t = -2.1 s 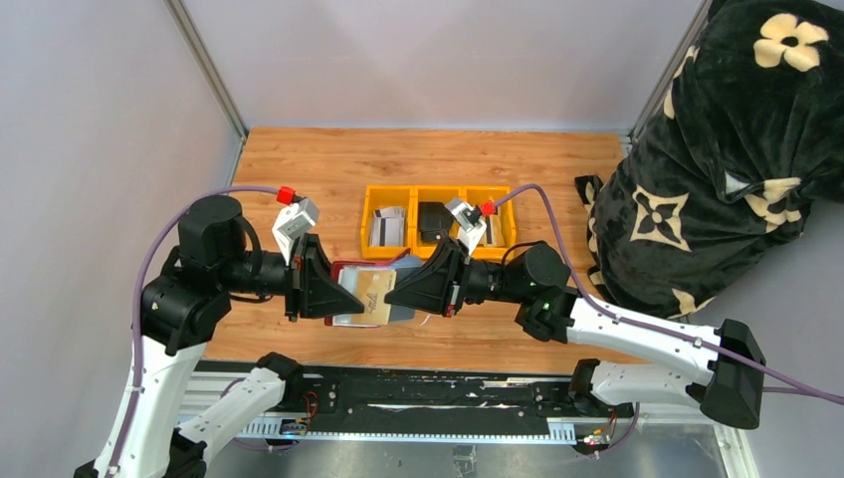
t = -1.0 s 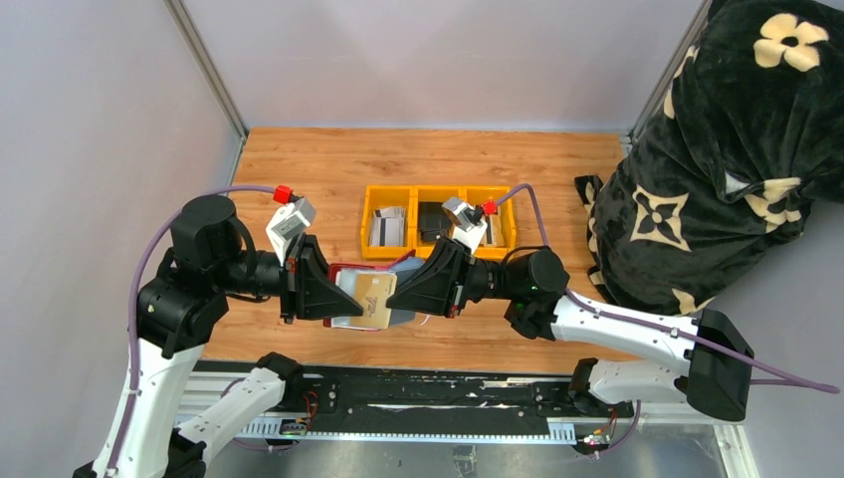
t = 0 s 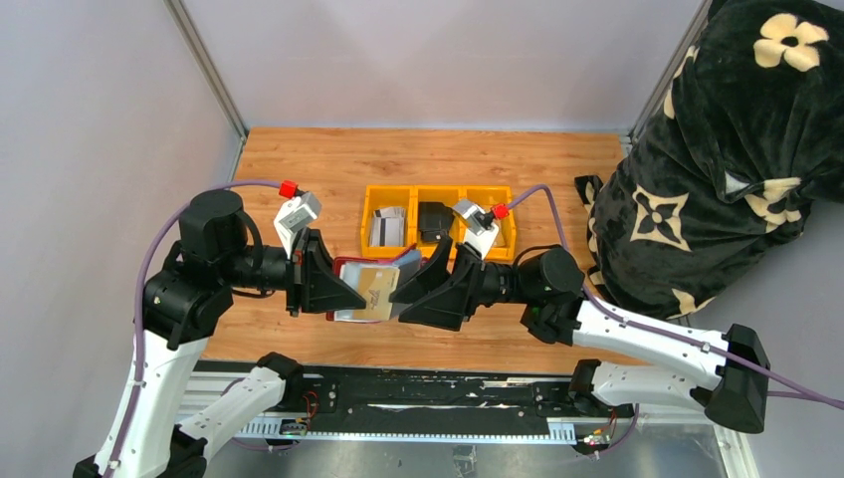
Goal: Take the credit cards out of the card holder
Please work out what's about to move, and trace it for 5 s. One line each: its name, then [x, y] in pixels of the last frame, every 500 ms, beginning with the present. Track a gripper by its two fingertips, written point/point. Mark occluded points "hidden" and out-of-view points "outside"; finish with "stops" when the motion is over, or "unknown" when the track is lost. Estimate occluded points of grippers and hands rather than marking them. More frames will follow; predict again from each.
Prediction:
robot's right gripper: [399, 313]/[389, 296] [406, 315]/[397, 297] [392, 316]/[383, 303] [377, 302]/[375, 299] [385, 306]/[385, 306] [395, 299]/[395, 299] [388, 304]/[383, 296] [388, 299]/[388, 299] [401, 301]/[401, 301] [399, 308]/[395, 302] [392, 310]/[381, 294]

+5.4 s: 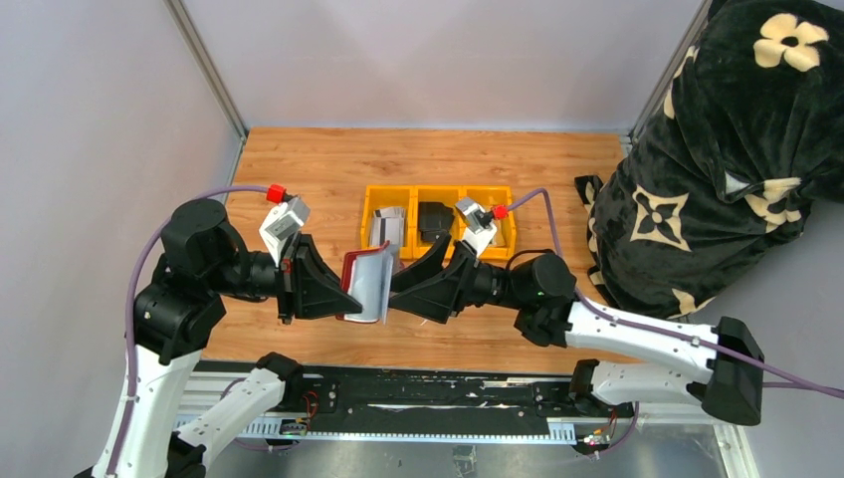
red card holder: [369, 284] [366, 290] [364, 296] [361, 301] [358, 307] [355, 313] [352, 319] [349, 325] [346, 331] [345, 336] [349, 340]
robot's left gripper: [363, 305]/[363, 305] [361, 310]/[361, 311] [362, 310]/[362, 310] [360, 316]/[360, 317] [356, 324]/[356, 325] [352, 331]/[352, 332] [348, 337]/[348, 338] [341, 349]/[340, 349] [340, 348]/[339, 349] stops
robot's right gripper: [388, 301]/[381, 285] [364, 313]/[373, 284] [364, 316]/[382, 269] [375, 298]/[384, 269] [366, 304]/[381, 254] [367, 336]/[369, 277] [359, 330]/[358, 270] [350, 319]/[353, 258] [354, 348]/[346, 287] [352, 334]/[344, 277] [355, 354]/[337, 309]

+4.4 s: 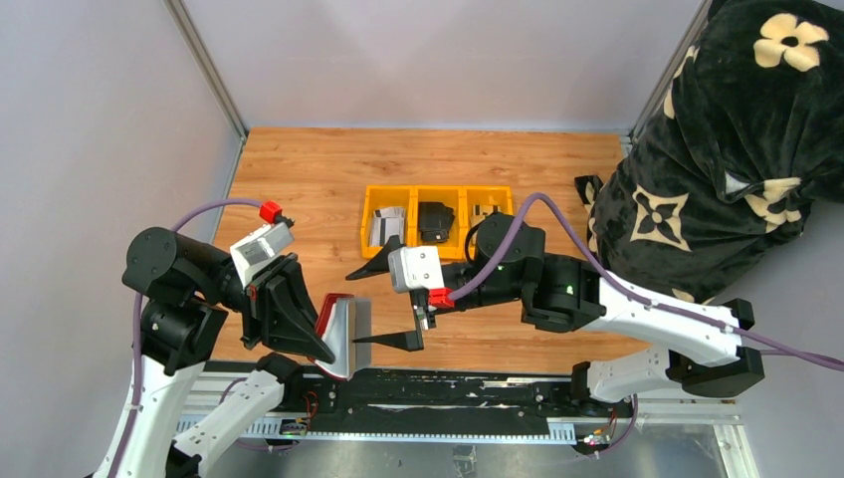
red card holder: [344, 335] [348, 339] [356, 348] [364, 331] [383, 305] [387, 298] [387, 295] [388, 292] [389, 290] stops
robot's left gripper: [336, 354]/[336, 355] [336, 354]/[335, 355] [334, 358]/[333, 359] [353, 275]/[333, 325] [321, 203]/[328, 245] [352, 182]/[380, 205] [335, 207]/[358, 255] [366, 269]/[373, 308] [370, 306]/[370, 307] [370, 299]/[370, 301] [374, 279]/[373, 302]
robot's right gripper: [353, 336]/[345, 278] [354, 353]/[336, 303] [360, 334]/[360, 334] [380, 328]/[380, 328] [388, 299]/[388, 299] [412, 292]/[412, 292] [410, 281]/[410, 281] [392, 296]/[392, 296] [383, 294]/[383, 286] [401, 299]/[400, 296] [399, 290]/[399, 288]

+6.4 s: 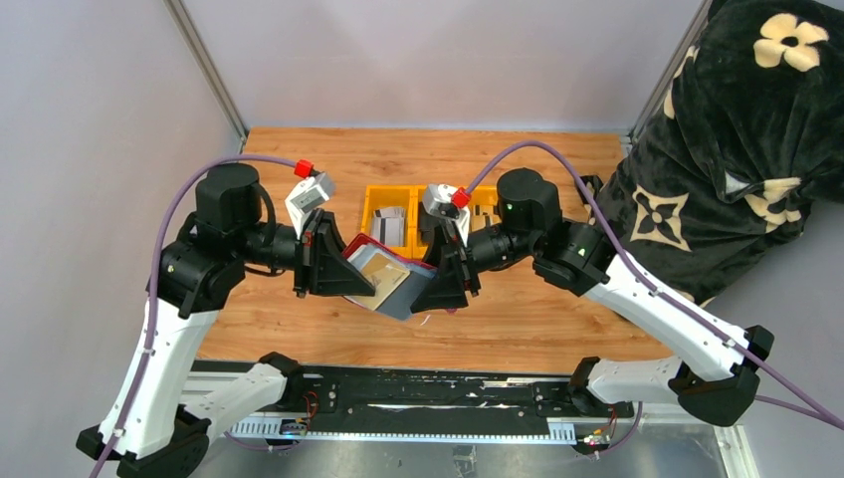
red card holder: [392, 277] [386, 269] [379, 261] [377, 261] [389, 296] [406, 343] [405, 343] [405, 335] [407, 320] [408, 305] [409, 290]
robot's left gripper: [375, 289]/[375, 290] [372, 279]/[372, 280] [374, 270]/[374, 270] [373, 275]/[373, 275] [373, 276]/[373, 282] [379, 277]/[379, 284] [372, 278]/[374, 294] [357, 302]/[350, 339] [373, 328]/[355, 349] [388, 342]/[377, 352] [394, 327]/[394, 327]
robot's right gripper: [411, 307]/[406, 290] [454, 288]/[450, 255] [404, 295]/[399, 271] [393, 283]/[387, 263] [381, 272]/[378, 264] [373, 258]/[373, 258] [399, 282]/[405, 271] [432, 356]/[447, 349] [404, 350]/[415, 350] [404, 347]/[417, 347] [413, 335]/[424, 337]

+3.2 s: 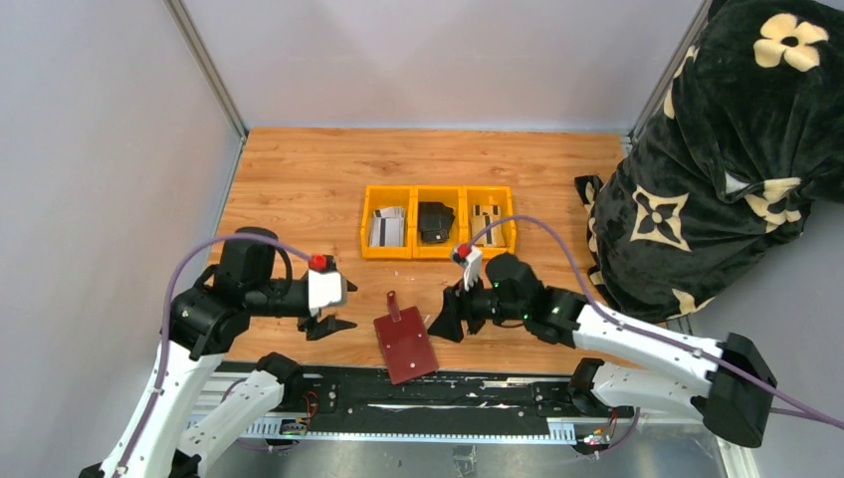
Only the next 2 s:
red card holder: [405, 343] [406, 328] [407, 313] [408, 298] [410, 282]
robot's left gripper: [357, 288]/[358, 323] [363, 317]/[346, 347] [377, 345]/[362, 359] [391, 340]/[390, 342] [389, 300]/[389, 301]
robot's right gripper: [428, 331]/[442, 318] [410, 351]/[422, 349] [406, 348]/[418, 348] [405, 347]/[417, 347] [433, 294]/[443, 289]

